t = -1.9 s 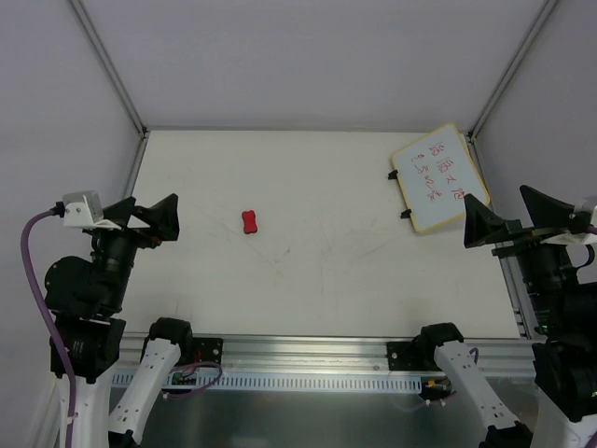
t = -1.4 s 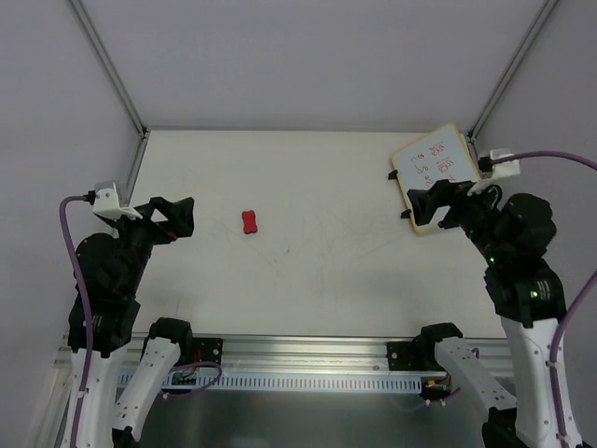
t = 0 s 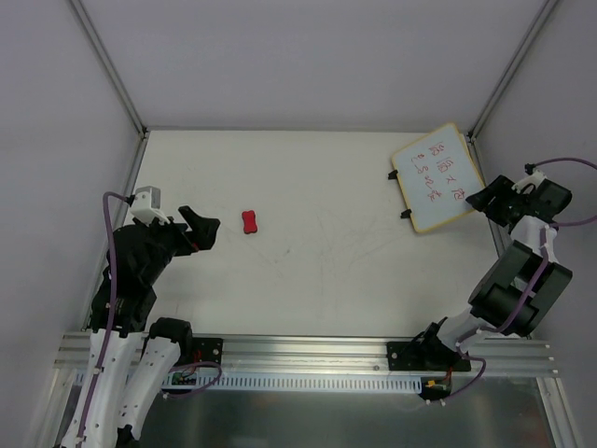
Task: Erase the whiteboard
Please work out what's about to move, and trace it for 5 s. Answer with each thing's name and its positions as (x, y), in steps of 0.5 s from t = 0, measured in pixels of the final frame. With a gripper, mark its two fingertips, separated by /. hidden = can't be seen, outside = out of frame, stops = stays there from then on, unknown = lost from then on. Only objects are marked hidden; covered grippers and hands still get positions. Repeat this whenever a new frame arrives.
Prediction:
yellow-framed whiteboard: (438, 177) (438, 176) (439, 171) (444, 159) (388, 179) (342, 197) (339, 200) (339, 201) (338, 201) (335, 203) (331, 206)
red bone-shaped eraser: (249, 222) (249, 222) (249, 222) (249, 222) (249, 222) (249, 222) (249, 222) (249, 222) (251, 219) (280, 185) (312, 179)
robot's left gripper: (187, 223)/(217, 219) (190, 224)/(221, 218) (193, 224)/(223, 219) (193, 224)/(223, 219) (199, 227)/(228, 221) (215, 227)/(243, 216) (233, 222)/(255, 214) (239, 222)/(256, 217) (246, 223)/(254, 221) (278, 181)/(285, 180) (309, 178)/(316, 178)
robot's right gripper: (468, 199)/(482, 207) (467, 194)/(474, 198) (467, 190)/(467, 191) (478, 171)/(479, 171) (426, 166)/(426, 166) (377, 197)/(378, 197) (374, 205)/(375, 205) (374, 206)/(374, 206) (374, 206)/(374, 206) (371, 207)/(372, 207) (368, 209)/(368, 209)

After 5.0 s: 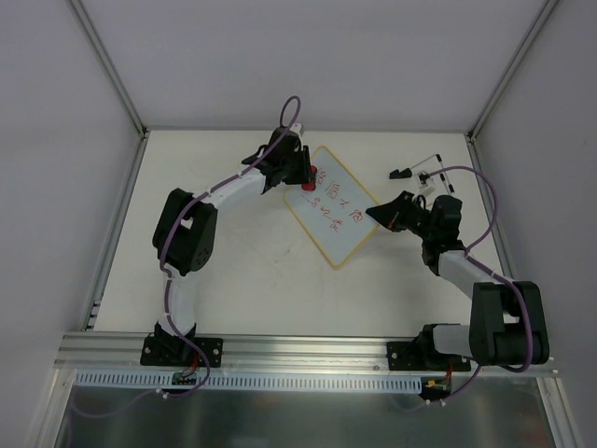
red bone-shaped eraser: (309, 178) (344, 193) (340, 193) (313, 181) (327, 193) (350, 211) (355, 213) (337, 192) (319, 170) (310, 178) (297, 189)
robot's left gripper: (307, 178)/(314, 178) (341, 188)/(348, 189) (346, 197)/(353, 199) (304, 180)/(311, 180) (335, 192)/(341, 194) (361, 218)/(367, 221) (347, 209)/(354, 211) (317, 180)/(324, 180) (315, 169)/(321, 170) (329, 171)/(335, 173) (300, 188)/(306, 189)
robot's right gripper: (367, 209)/(368, 209) (369, 207)/(370, 207) (368, 211)/(368, 211) (365, 214)/(366, 214) (370, 212)/(370, 212) (371, 212)/(371, 212) (368, 214)/(369, 215) (368, 216)/(368, 216) (367, 218)/(368, 218) stops

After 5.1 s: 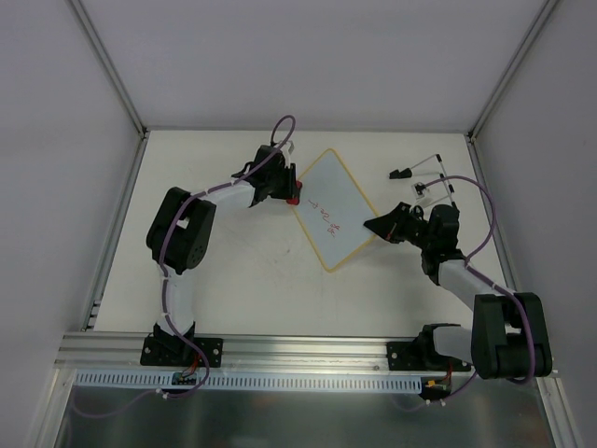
yellow-framed whiteboard: (332, 210) (332, 209) (333, 209) (332, 209) (330, 209) (329, 208) (324, 210) (324, 202) (361, 165) (442, 143) (443, 162)
red bone-shaped eraser: (294, 192) (307, 201) (323, 212) (326, 218) (332, 229) (339, 239) (281, 231) (243, 245) (237, 248) stops
robot's left gripper: (293, 192)/(299, 193) (317, 198)/(323, 199) (349, 224)/(354, 226) (312, 211)/(318, 212) (328, 223)/(334, 224) (344, 237)/(350, 239) (274, 219)/(281, 220) (232, 249)/(240, 247) (217, 236)/(248, 229) (186, 223)/(222, 220) (174, 227)/(211, 225)
robot's right gripper: (365, 222)/(365, 222) (368, 220)/(368, 220) (368, 219)/(369, 219) (364, 222)/(364, 222) (367, 219)/(368, 219) (368, 216)/(369, 216) (360, 221)/(360, 221) (361, 216)/(361, 216) (396, 183)/(396, 183) (475, 162)/(475, 162) (476, 177)/(477, 177)

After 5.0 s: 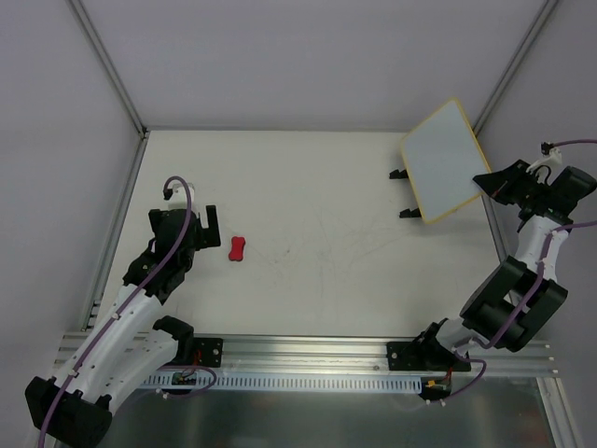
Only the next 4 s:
yellow-framed whiteboard: (443, 161) (439, 172) (436, 175) stops
robot's left gripper: (174, 227)/(211, 225) (176, 227)/(212, 225) (176, 227)/(213, 225) (176, 227)/(212, 225) (176, 226)/(212, 224) (171, 209)/(209, 205) (125, 173)/(171, 169) (77, 191)/(130, 185) (73, 199)/(126, 191)
robot's right gripper: (476, 177)/(477, 177) (473, 185)/(473, 185) (467, 191)/(468, 192) (461, 195)/(470, 200) (465, 194)/(486, 206) (517, 157)/(550, 178) (493, 136)/(537, 149) (488, 170)/(538, 177) (487, 181)/(538, 187)

